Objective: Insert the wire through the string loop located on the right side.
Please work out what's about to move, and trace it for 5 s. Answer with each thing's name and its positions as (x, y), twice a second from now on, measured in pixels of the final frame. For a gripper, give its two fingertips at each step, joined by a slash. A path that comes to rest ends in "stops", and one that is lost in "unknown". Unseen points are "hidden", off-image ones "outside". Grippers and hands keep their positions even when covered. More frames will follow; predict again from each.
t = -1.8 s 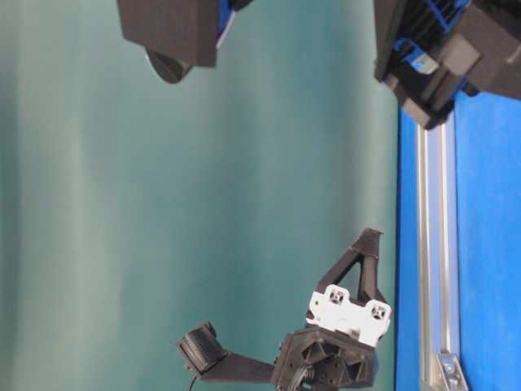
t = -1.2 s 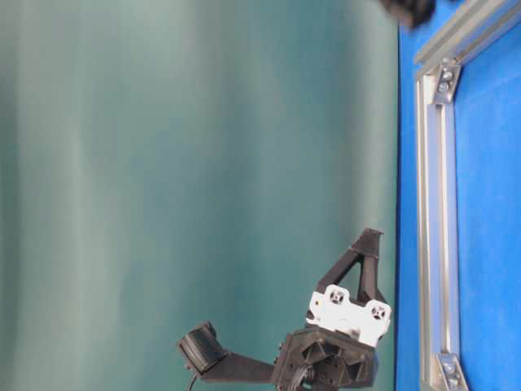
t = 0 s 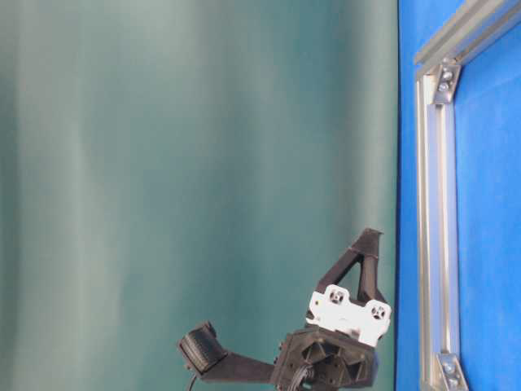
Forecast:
left gripper: (379, 231)/(373, 230) (379, 231)/(373, 230) (379, 231)/(373, 230) (379, 231)/(373, 230) (379, 231)/(373, 230) (379, 231)/(373, 230) (379, 231)/(373, 230) (379, 231)/(373, 230) (379, 231)/(373, 230) (379, 231)/(373, 230) (410, 226)/(404, 224)

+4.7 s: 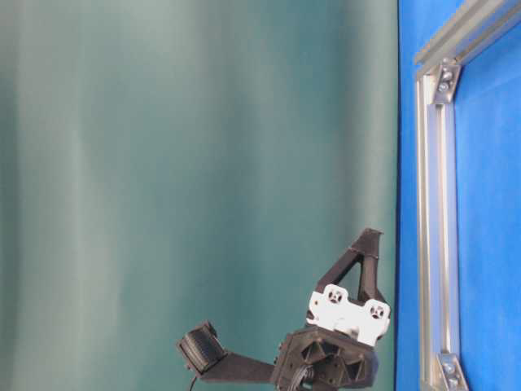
left gripper: (379, 231)/(373, 230) (434, 222)/(427, 220) (519, 246)/(518, 242) (481, 99)/(476, 96) outside outside outside outside outside outside outside

